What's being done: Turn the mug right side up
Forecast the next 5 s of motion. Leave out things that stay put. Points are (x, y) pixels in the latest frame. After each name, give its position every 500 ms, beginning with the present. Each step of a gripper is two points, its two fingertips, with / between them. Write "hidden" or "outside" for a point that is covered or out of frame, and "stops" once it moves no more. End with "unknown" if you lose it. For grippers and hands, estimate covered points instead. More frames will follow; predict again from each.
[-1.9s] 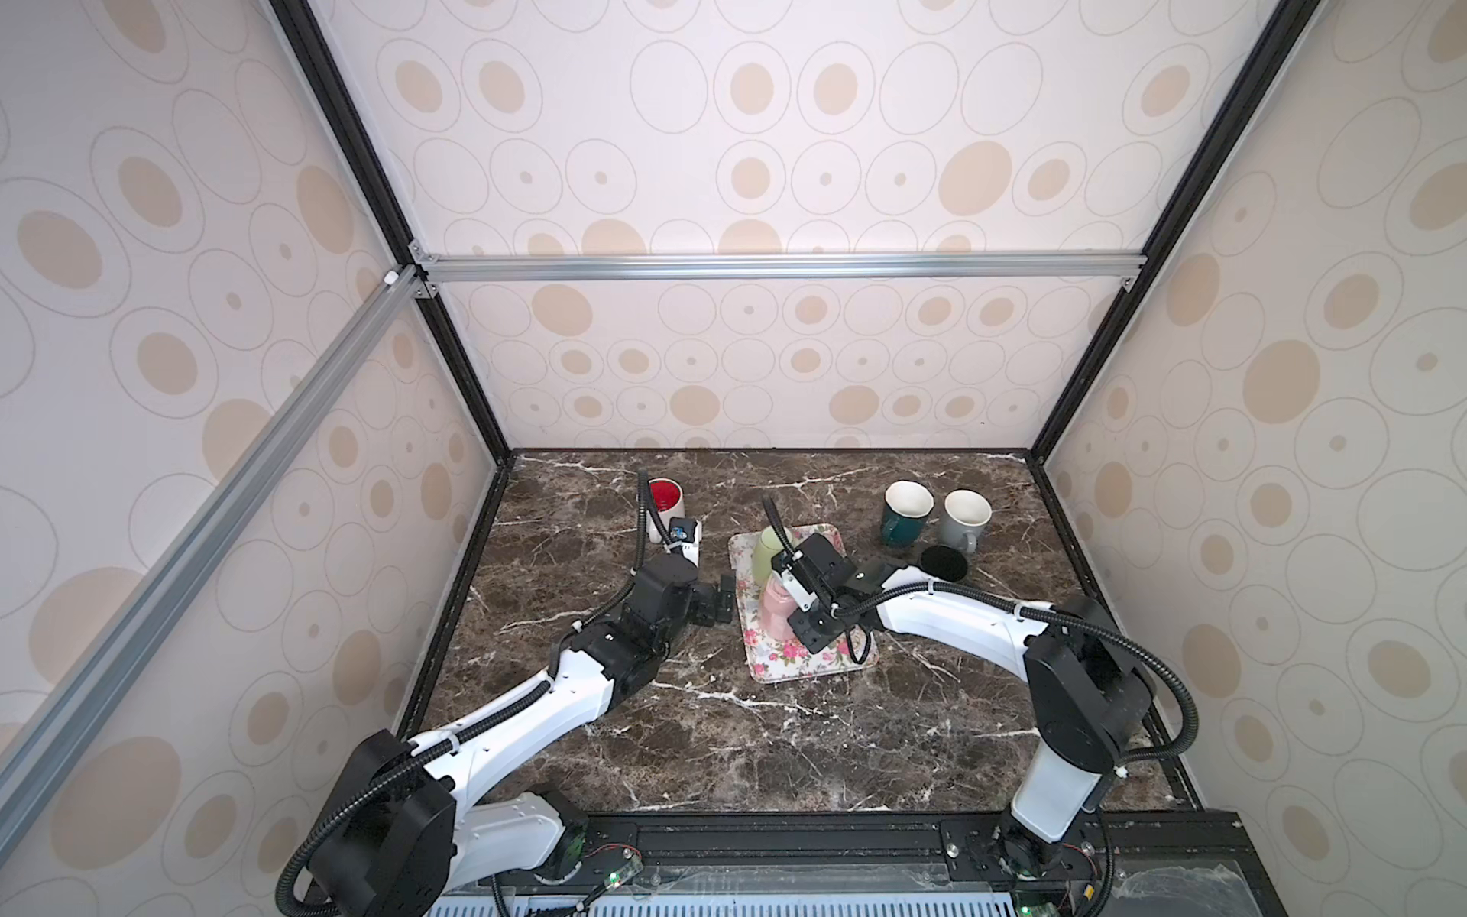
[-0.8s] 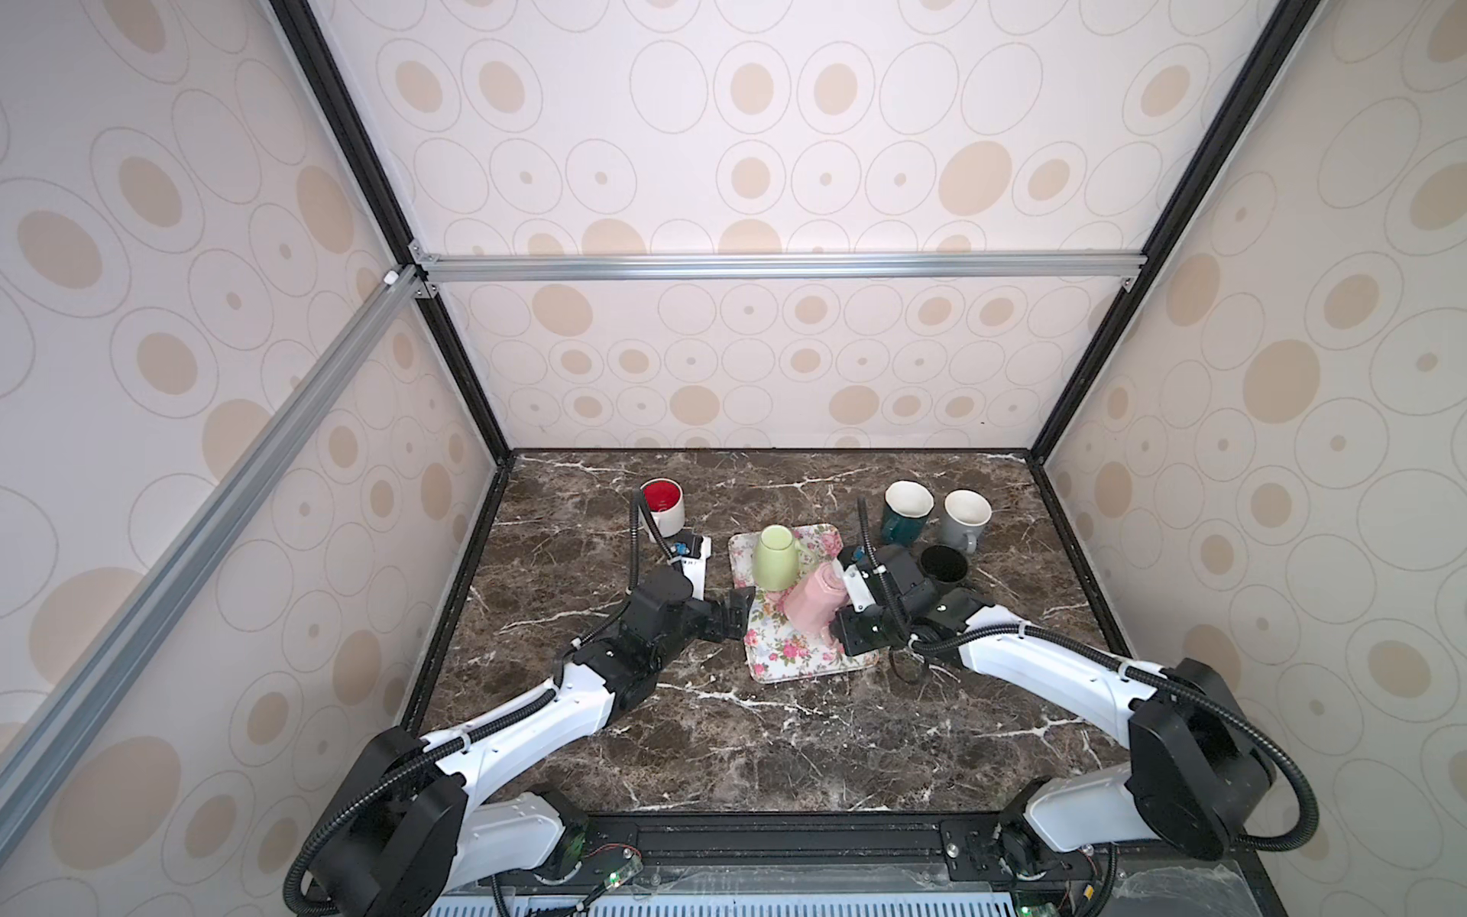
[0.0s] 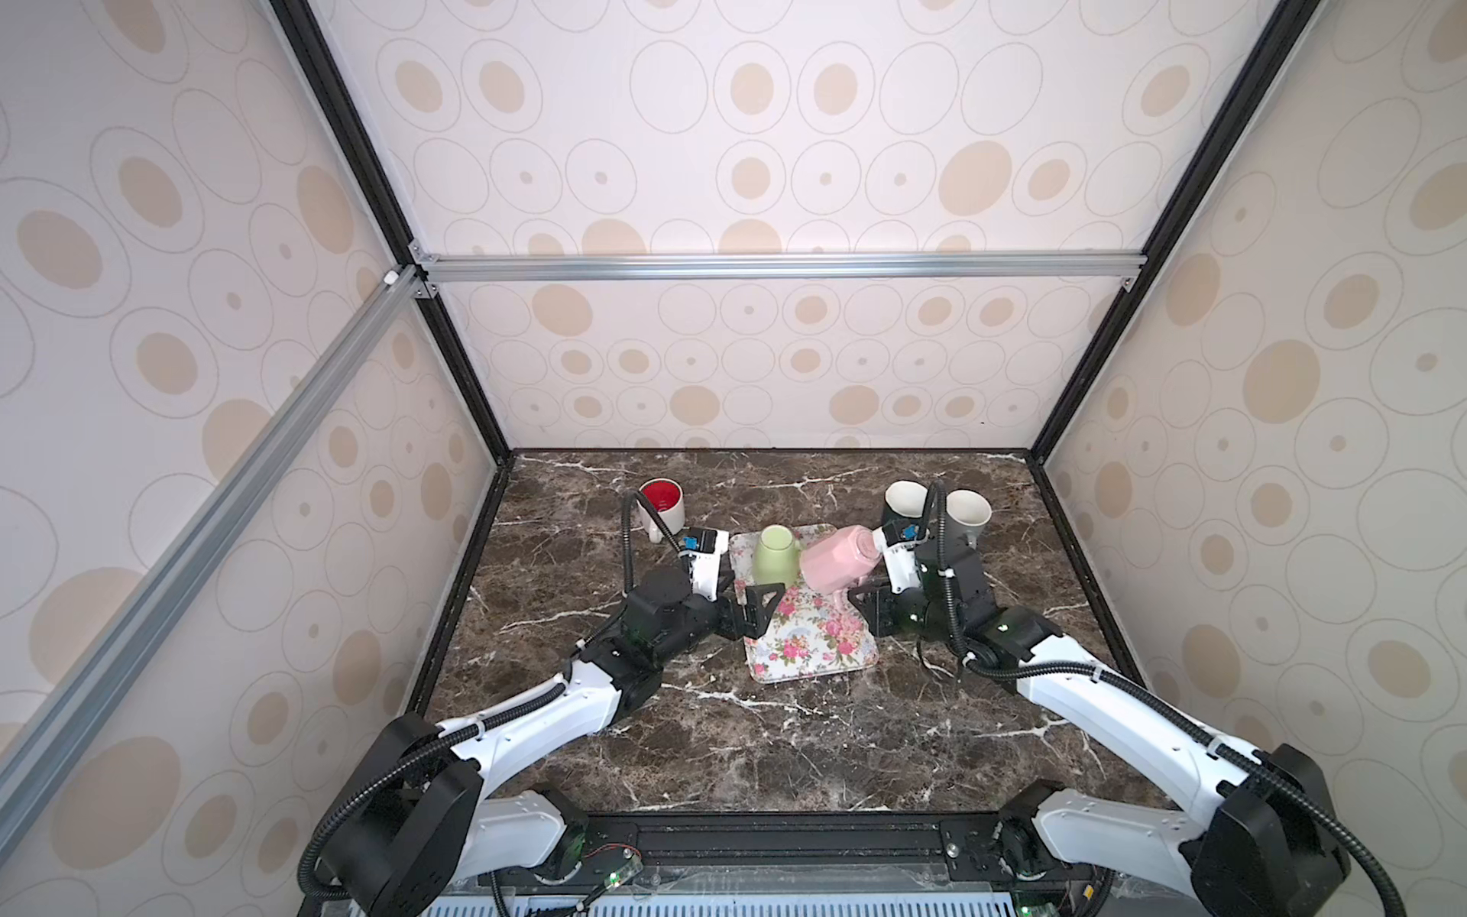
pink mug: (839, 559) (837, 552) (837, 542) (837, 530) stops
left gripper: (766, 624)/(786, 585) (775, 622)/(797, 585) (789, 623)/(812, 588) (810, 620)/(833, 587) (822, 611)/(842, 581) (830, 599)/(846, 574) (838, 588)/(850, 567) (840, 573)/(848, 560) (837, 567)/(842, 556) stops
right gripper: (850, 601)/(848, 587) (849, 593)/(846, 581) (846, 585)/(844, 573) (844, 576)/(842, 564) (847, 572)/(845, 560) (851, 570)/(851, 557) (855, 569)/(857, 555) (853, 566)/(856, 554) stops

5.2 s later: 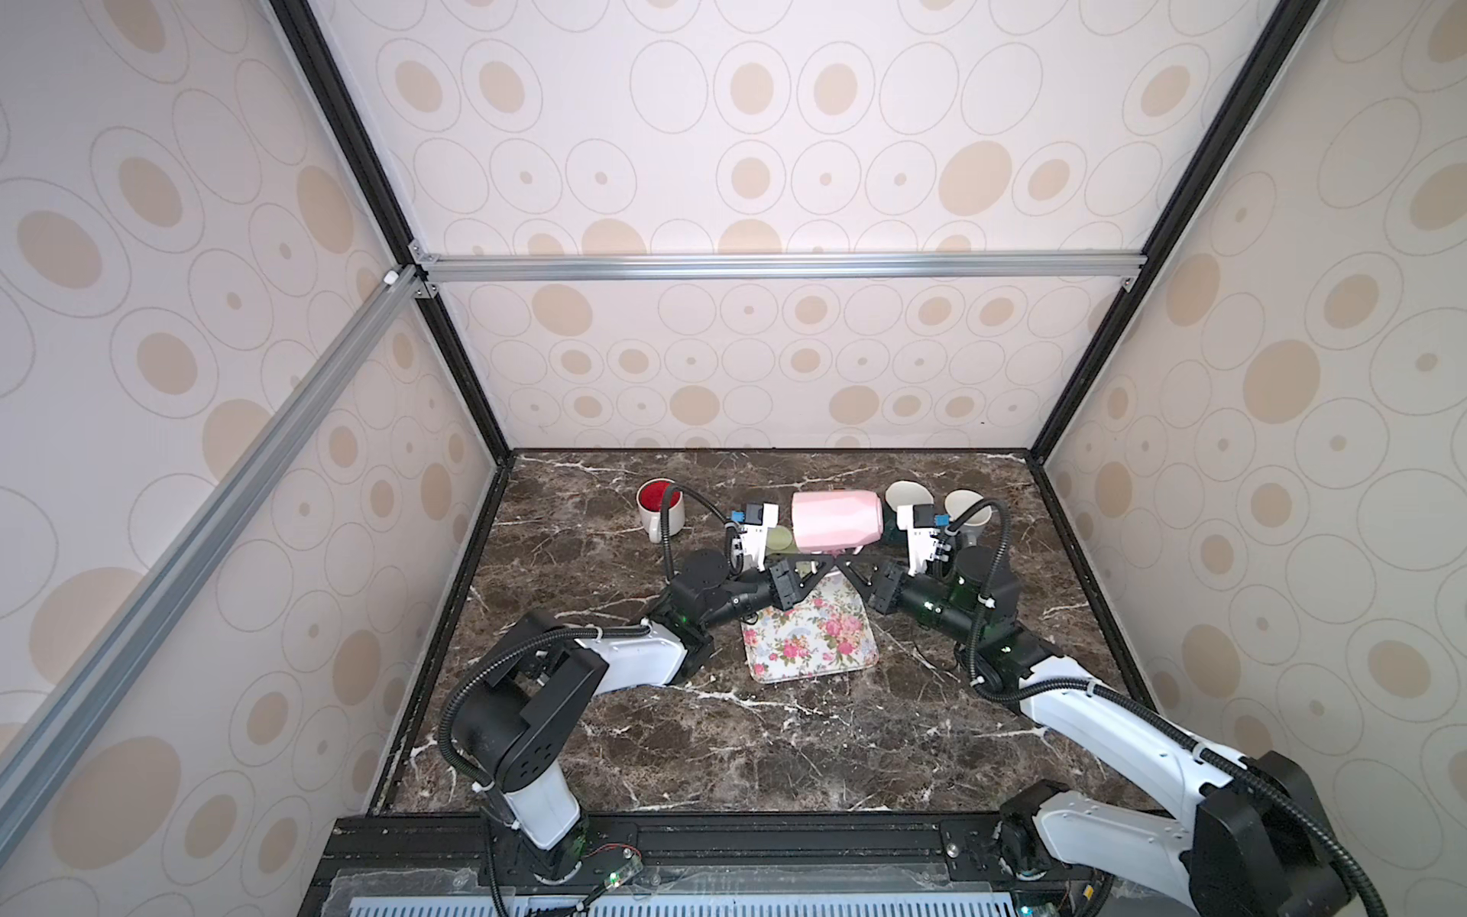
pink mug: (837, 520) (838, 521) (846, 525) (831, 533) (806, 537) (779, 541) (736, 534) (715, 534) (698, 534) (694, 529) (695, 518)
left gripper: (830, 566)/(834, 557) (829, 567)/(834, 558) (828, 570)/(831, 561) (820, 573)/(822, 563) (799, 573)/(800, 564) (775, 573)/(775, 564) (736, 569)/(731, 559) (718, 567)/(711, 559) (705, 565)/(696, 558) (709, 553)/(700, 547) (713, 537)/(704, 530)
right gripper: (841, 569)/(846, 555) (838, 569)/(849, 555) (831, 574)/(848, 559) (828, 575)/(844, 563) (844, 584)/(861, 570) (864, 594)/(883, 578) (871, 603)/(887, 589) stops

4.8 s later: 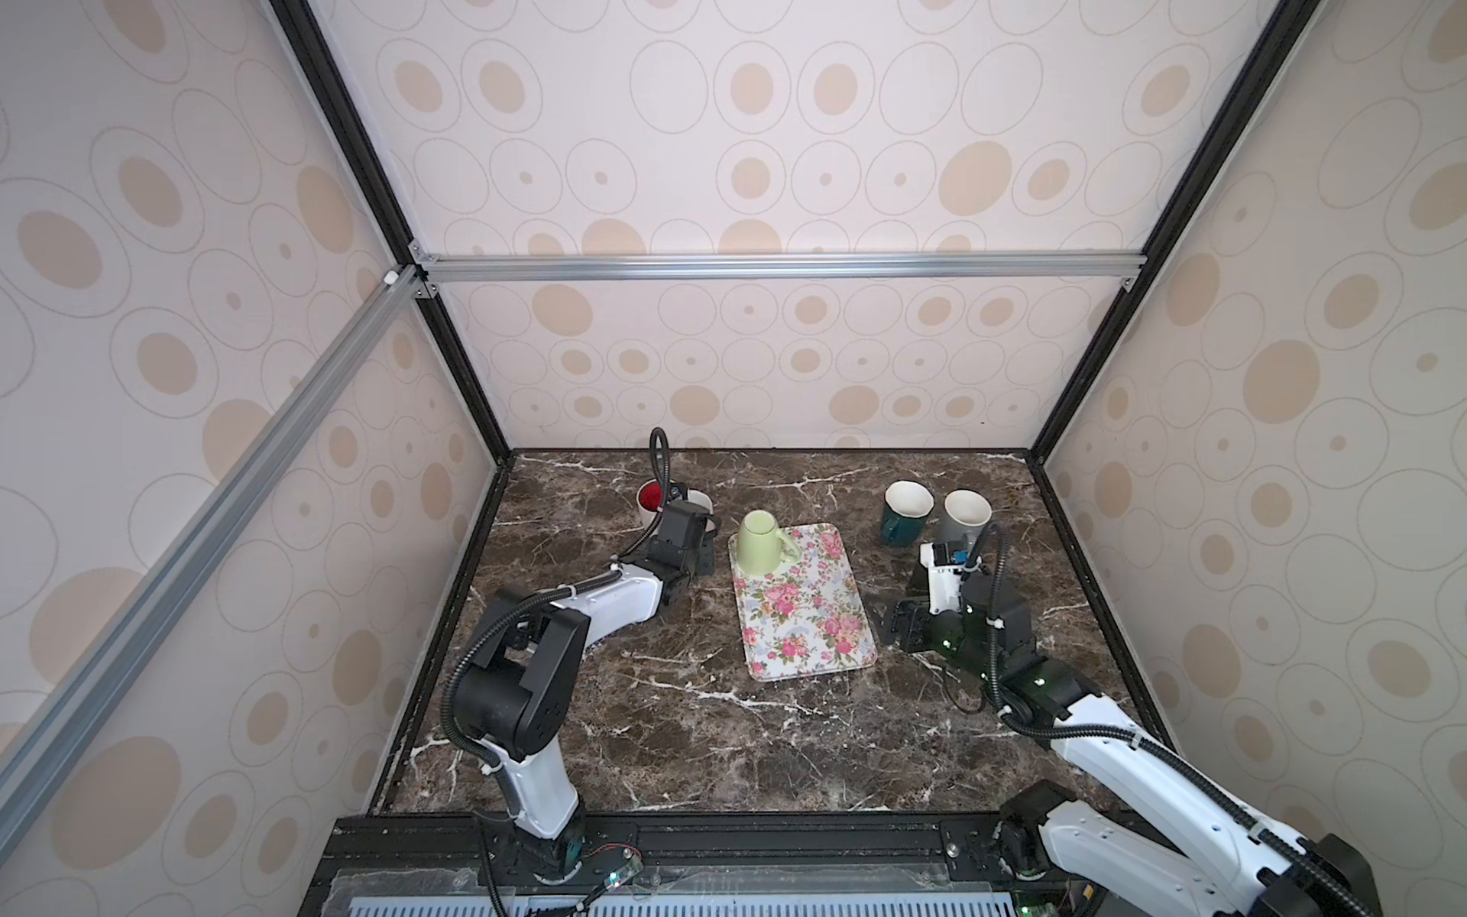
left gripper: (711, 541)/(701, 534) (718, 532)/(708, 525) (724, 534)/(706, 523) (732, 540)/(716, 515) (721, 564)/(708, 534) (708, 589)/(700, 557) (708, 599)/(704, 566) stops
right gripper: (873, 610)/(892, 591) (871, 612)/(889, 594) (869, 614)/(887, 596) (867, 614)/(883, 598) (842, 601)/(857, 582) (813, 581)/(826, 561) (789, 561)/(799, 540) (778, 566)/(785, 544) stops

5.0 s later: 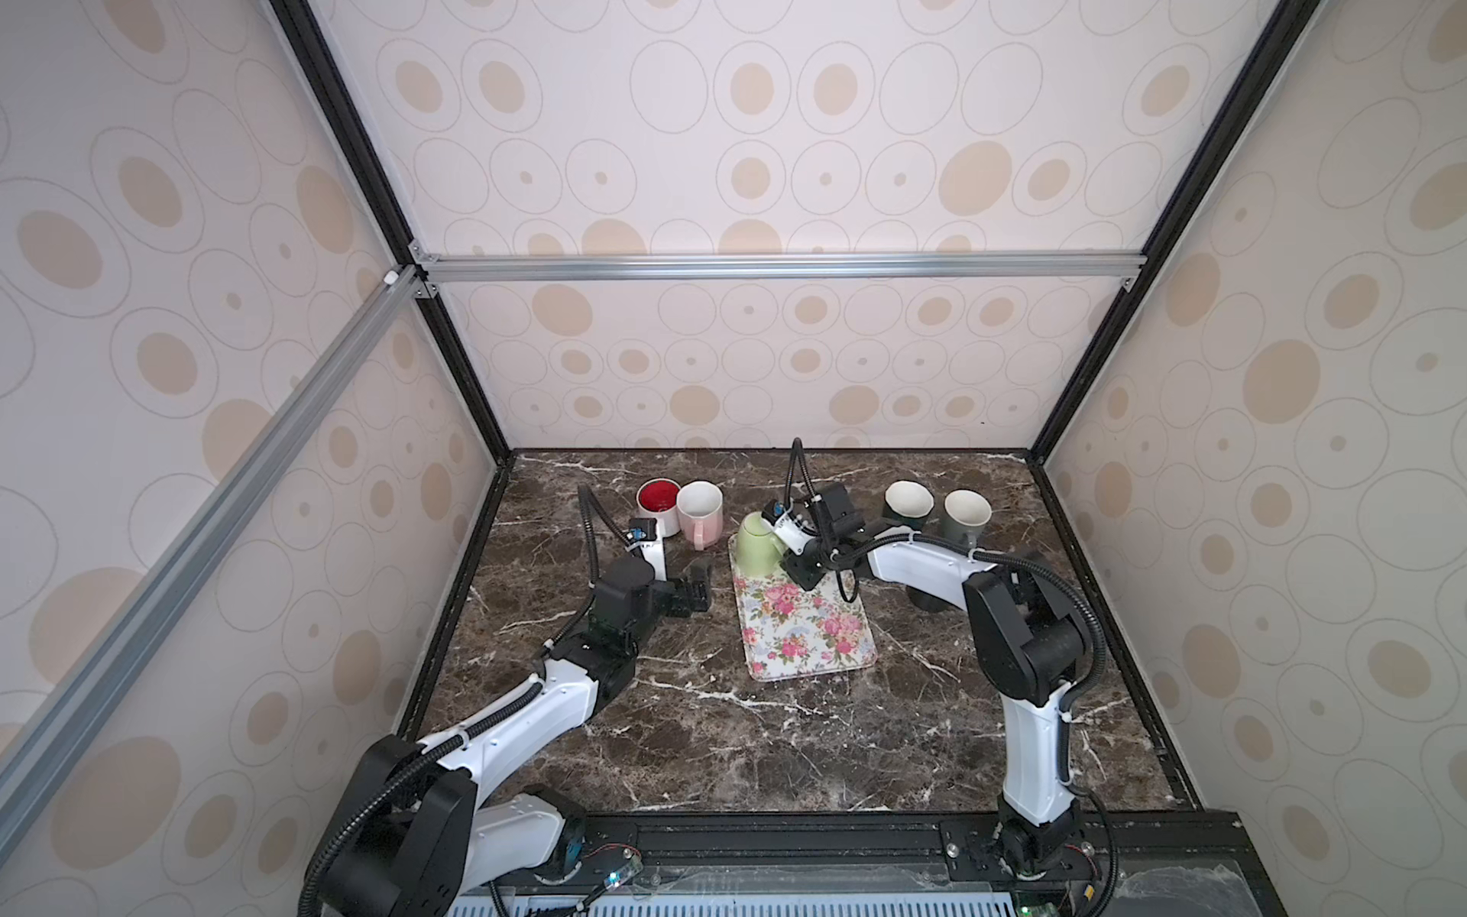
light green mug: (759, 546) (773, 552) (791, 580) (790, 577) (789, 573) (789, 573) (796, 573) (807, 567) (823, 559) (846, 552) (848, 552)
left gripper: (708, 605)/(704, 571) (708, 608)/(704, 571) (711, 610)/(706, 573) (711, 611)/(707, 574) (711, 612)/(708, 575) (712, 614)/(710, 575) (715, 616)/(712, 577) (721, 620)/(727, 578) (747, 630)/(763, 585) (779, 649)/(805, 603) (798, 649)/(823, 608)
right gripper: (782, 569)/(786, 555) (793, 578)/(798, 564) (809, 598)/(807, 582) (802, 591)/(801, 575) (795, 585)/(795, 569) (795, 585)/(795, 570) (810, 590)/(806, 575) (824, 595)/(823, 578) (837, 596)/(837, 582) (853, 594)/(853, 580) (850, 594)/(853, 580)

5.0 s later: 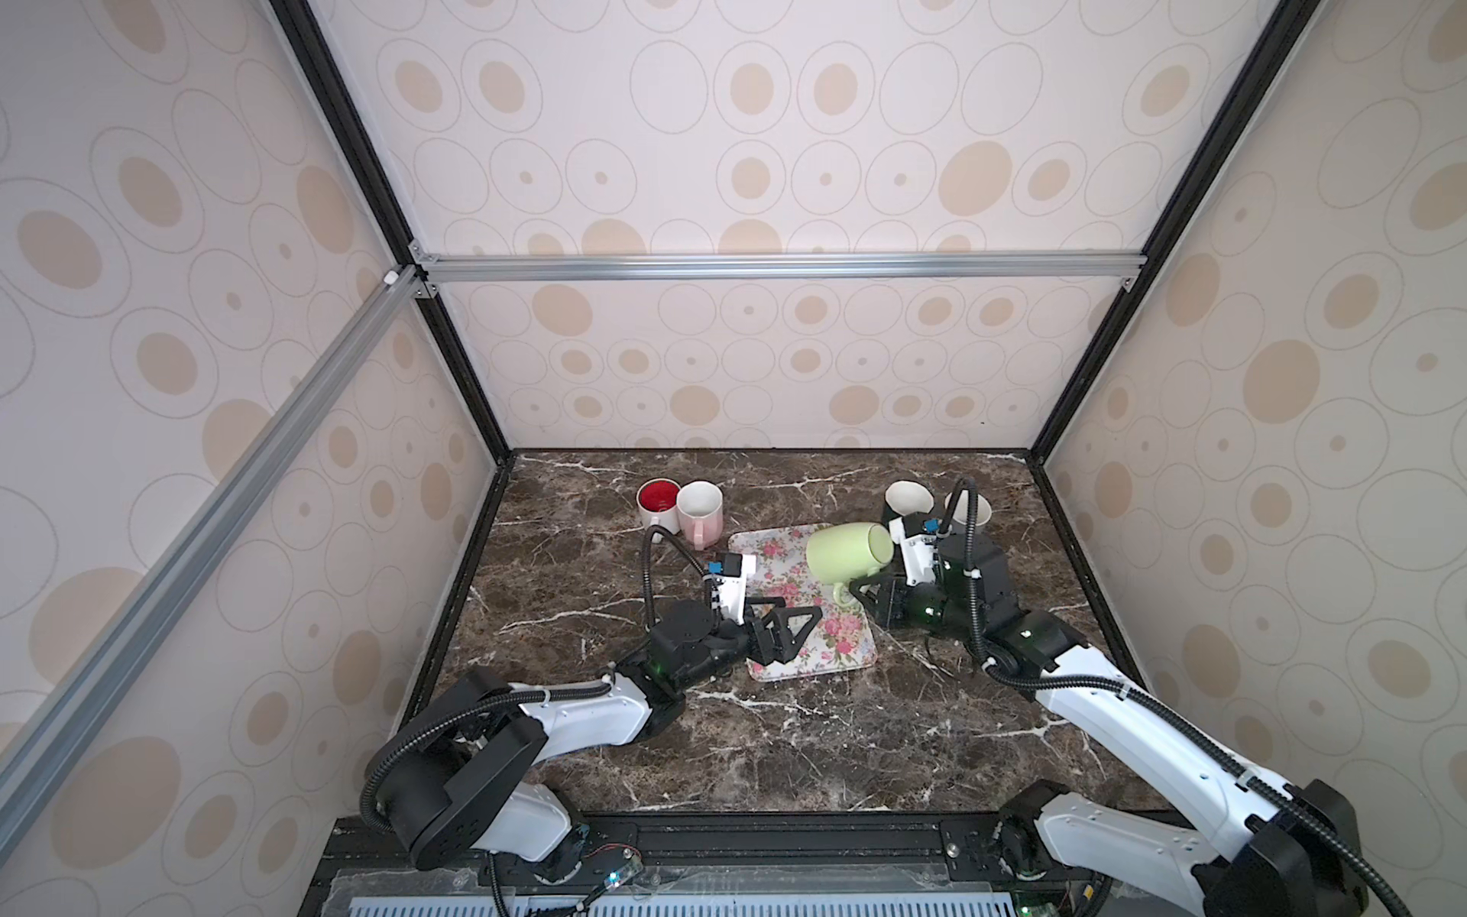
light green mug: (848, 552) (842, 545) (841, 545) (843, 544) (847, 538) (850, 531) stops
left gripper: (798, 649)/(823, 608) (809, 637)/(834, 600) (817, 630)/(842, 593) (818, 628)/(844, 591) (822, 624)/(847, 588) (830, 613)/(850, 585) (830, 599)/(847, 572) (826, 584)/(842, 558) (822, 576)/(838, 552) stops
right gripper: (850, 594)/(853, 580) (843, 582)/(847, 570) (841, 582)/(846, 570) (843, 580)/(848, 569) (847, 576)/(852, 565) (846, 570)/(851, 558) stops

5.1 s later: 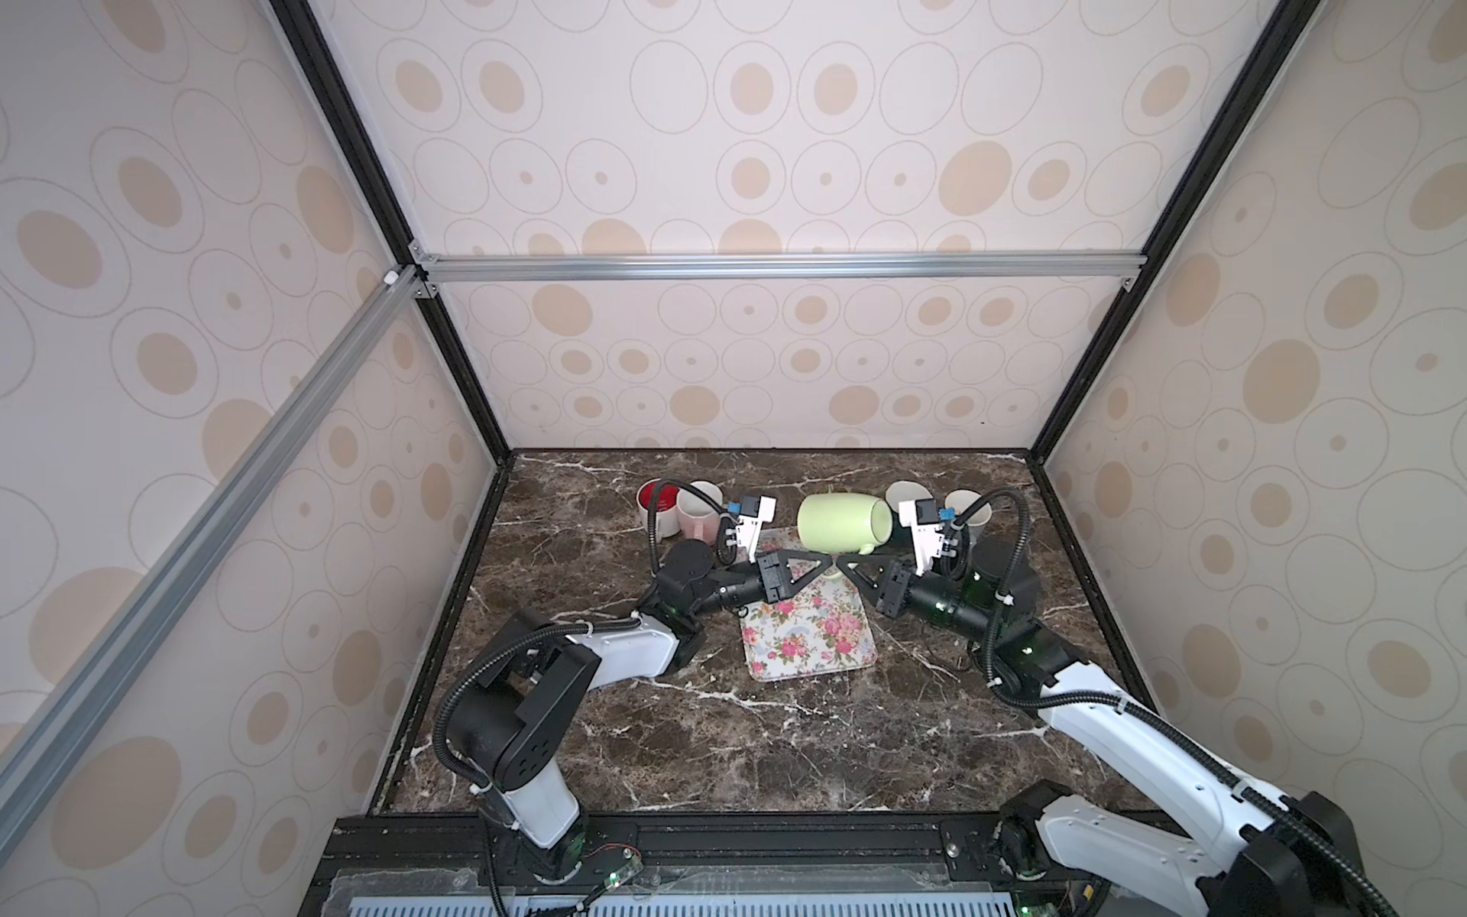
light green mug: (844, 523) (845, 521) (839, 543) (797, 545) (750, 546) (683, 550) (649, 580) (645, 589) (646, 593) (674, 587) (704, 598)
left gripper: (823, 569)/(834, 555) (817, 561)/(826, 548) (811, 559)/(818, 548) (777, 562)/(781, 543) (740, 565)/(741, 540) (695, 572)/(685, 549) (669, 602)/(654, 583) (666, 614)/(649, 594) (668, 619)/(649, 597) (683, 637)/(665, 605) (701, 612)/(692, 575)
right gripper: (837, 566)/(848, 552) (832, 575)/(850, 562) (832, 575)/(850, 564) (858, 583)/(875, 569) (881, 590)/(897, 573) (899, 591)/(912, 573) (905, 591)/(916, 573) (904, 594)/(915, 576) (902, 597)/(913, 579) (901, 598)/(912, 580) (844, 603)/(866, 587)

